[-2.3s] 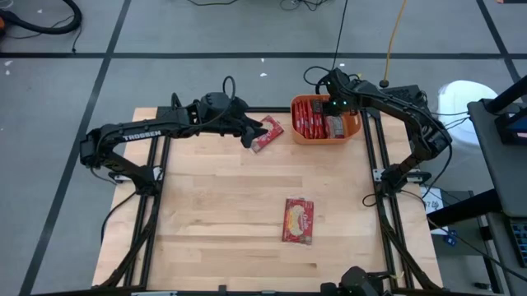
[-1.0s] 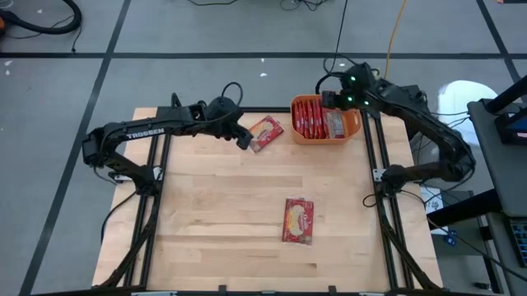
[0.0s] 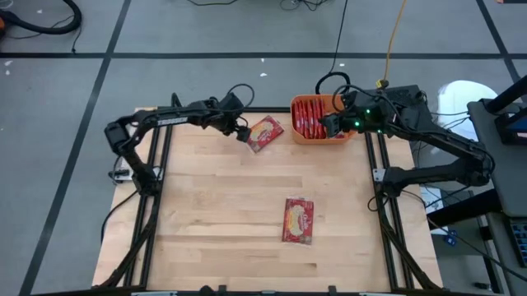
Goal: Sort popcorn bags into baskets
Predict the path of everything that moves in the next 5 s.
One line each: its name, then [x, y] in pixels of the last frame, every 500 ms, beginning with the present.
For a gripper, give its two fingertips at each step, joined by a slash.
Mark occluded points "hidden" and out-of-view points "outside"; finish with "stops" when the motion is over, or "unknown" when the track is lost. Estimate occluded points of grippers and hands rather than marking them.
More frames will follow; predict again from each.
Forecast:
red popcorn bag: [265, 133] [265, 133] [265, 133] [265, 134] [265, 145] [270, 156] [271, 176] stops
robot's left gripper: [234, 131]/[246, 136] [236, 133]/[246, 139] [241, 135]/[249, 142] [244, 143]/[244, 143] [248, 145]/[248, 145] [250, 158]/[250, 159] [255, 167]/[255, 167] [260, 165]/[260, 165] [265, 166]/[265, 166] [267, 164]/[267, 164] [267, 162]/[267, 162]
robot's right gripper: [318, 120]/[323, 118] [321, 115]/[326, 112] [320, 115]/[326, 113] [317, 122]/[322, 120] [314, 132]/[319, 129] [309, 149]/[313, 146] [297, 169]/[300, 171] [295, 177]/[298, 178] [278, 194]/[281, 183] [275, 187]/[281, 173] [267, 186]/[272, 174]

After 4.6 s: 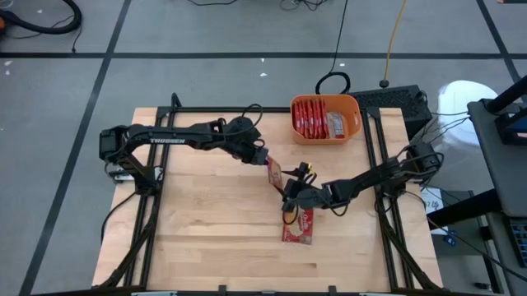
red popcorn bag: [274, 173] [274, 173] [275, 172] [276, 170] [290, 163] [296, 159] [296, 157] [296, 156] [296, 146] [292, 143] [287, 157]
robot's left gripper: [267, 164]/[267, 164] [267, 162]/[267, 162] [267, 164]/[267, 164] [258, 149]/[262, 149] [262, 141]/[264, 152] [281, 147]/[281, 165] [284, 155]/[284, 162] [284, 156]/[284, 157] [282, 144]/[282, 145] [273, 136]/[273, 138] [272, 154]/[272, 156]
robot's right gripper: [274, 185]/[280, 171] [269, 181]/[274, 171] [272, 171]/[273, 168] [273, 175]/[274, 174] [296, 160]/[296, 159] [302, 160]/[302, 159] [302, 160]/[302, 158] [302, 160]/[303, 156] [316, 157]/[315, 155] [314, 148]/[312, 157] [300, 149]/[293, 163]

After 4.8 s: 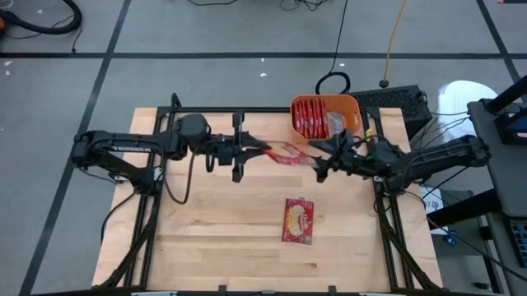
red popcorn bag: [288, 154] [286, 162] [287, 163] [289, 161] [292, 152] [297, 130] [300, 116] [296, 111] [292, 114] [292, 118] [293, 120]
robot's left gripper: [272, 148]/[272, 151] [271, 157]/[271, 159] [271, 157]/[271, 159] [275, 158]/[274, 161] [276, 148]/[275, 157] [264, 117]/[271, 134] [274, 130]/[275, 133] [277, 129]/[277, 133] [281, 137]/[281, 139] [280, 140]/[280, 140] [280, 142]/[280, 142]
robot's right gripper: [308, 143]/[301, 156] [295, 150]/[287, 166] [288, 158]/[283, 171] [286, 158]/[284, 165] [285, 158]/[284, 161] [295, 135]/[294, 136] [297, 115]/[298, 114] [289, 119]/[289, 119] [285, 120]/[285, 119] [291, 119]/[292, 118] [298, 122]/[298, 121]

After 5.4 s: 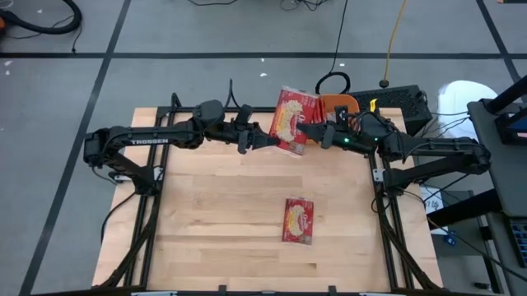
red popcorn bag: [294, 121] [307, 110] [320, 99] [333, 88] [330, 92] [333, 98] [338, 105] [337, 113] [334, 117] stops
robot's left gripper: [280, 142]/[280, 142] [280, 140]/[280, 142] [274, 133]/[275, 138] stops
robot's right gripper: [297, 125]/[297, 125] [299, 121]/[299, 121] [322, 106]/[322, 106] [336, 92]/[336, 92] [327, 89]/[327, 89] [339, 101]/[340, 101] [341, 102]/[342, 102] [336, 112]/[337, 112] [333, 117]/[334, 117] stops

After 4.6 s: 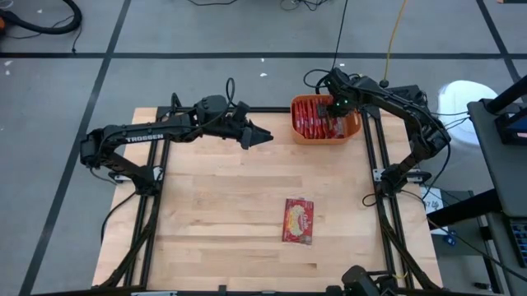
robot's left gripper: [270, 134]/[273, 138] [270, 134]/[273, 139] [270, 134]/[273, 138] [270, 134]/[273, 139] [270, 134]/[273, 138] [271, 136]/[273, 141] [270, 140]/[273, 145] [272, 155]/[275, 161] [263, 167]/[268, 175] [259, 197]/[264, 207] [278, 222]/[285, 233]
robot's right gripper: [330, 115]/[333, 115] [331, 117]/[334, 117] [333, 124]/[334, 124] [329, 120]/[330, 120] [327, 123]/[332, 124] [328, 110]/[335, 111] [327, 113]/[331, 114] [329, 111]/[331, 112] [332, 136]/[334, 136] [330, 167]/[331, 165] [342, 186]/[341, 184]

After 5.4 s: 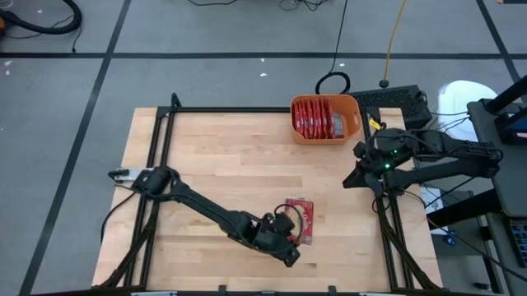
red popcorn bag: [298, 220] [298, 220] [298, 220] [304, 220] [307, 215] [301, 202] [301, 199] [305, 194] [304, 182] [299, 167] [296, 157]
robot's left gripper: [290, 233]/[298, 244] [280, 233]/[288, 243] [281, 233]/[288, 243] [285, 233]/[287, 237] [293, 228]/[293, 228] [297, 216]/[298, 216] [300, 203]/[300, 203] [304, 198]/[304, 198] [302, 188]/[302, 188] [294, 168]/[294, 168] [291, 156]/[291, 156]
robot's right gripper: [344, 188]/[344, 185] [344, 188]/[344, 185] [343, 186]/[343, 184] [342, 185]/[342, 183] [342, 185]/[342, 183] [346, 179]/[346, 177] [347, 174]/[346, 172] [335, 176]/[334, 176] [337, 172]/[335, 172] [342, 166]/[340, 167] [345, 160]/[342, 162]

